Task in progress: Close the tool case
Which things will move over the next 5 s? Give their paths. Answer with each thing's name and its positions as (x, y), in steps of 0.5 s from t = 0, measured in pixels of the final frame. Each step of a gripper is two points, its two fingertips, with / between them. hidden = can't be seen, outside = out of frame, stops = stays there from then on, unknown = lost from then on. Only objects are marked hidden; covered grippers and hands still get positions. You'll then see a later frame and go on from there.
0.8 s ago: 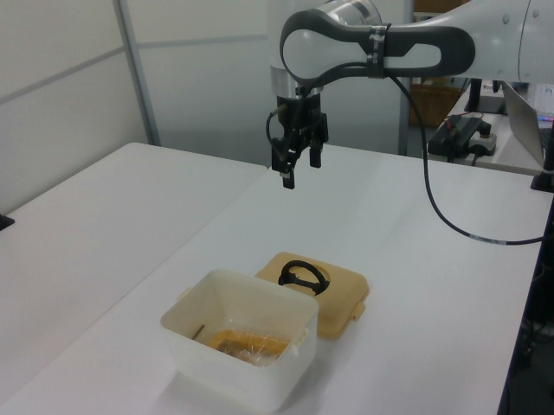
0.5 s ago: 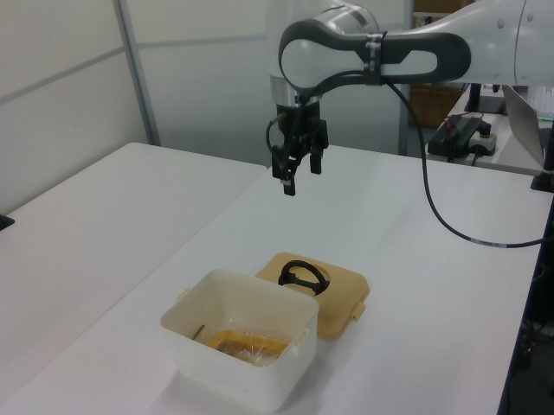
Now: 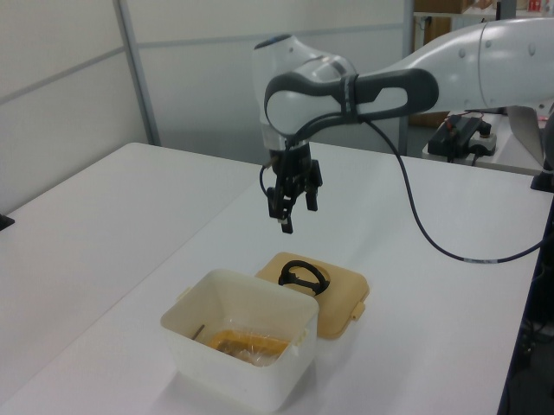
tan case lid with black handle: (308, 292) (308, 292) (308, 292) (308, 292) (309, 291) (308, 276) (303, 251) (297, 238) (277, 261) (264, 285) (253, 302)
gripper: (312, 210)/(289, 231) (312, 234)/(291, 257) (312, 253)/(292, 276) (309, 262)/(295, 280) (305, 272)/(303, 275) (307, 255)/(305, 258) (305, 223)/(303, 226) (300, 211)/(297, 213) (280, 231)/(277, 233) (261, 260)/(258, 263) (254, 269)/(251, 272)

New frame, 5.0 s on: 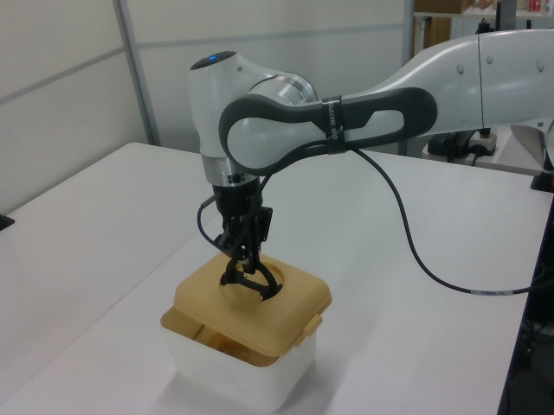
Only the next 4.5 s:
tan case lid with black handle: (253, 302) (245, 310) stops
gripper: (254, 269)/(251, 272) (247, 277)/(244, 281) (240, 282)/(235, 286) (247, 267)/(224, 288) (261, 243)/(232, 272) (283, 221)/(255, 247) (308, 194)/(281, 216) (322, 183)/(295, 204) (325, 181)/(299, 201) (326, 181)/(300, 201)

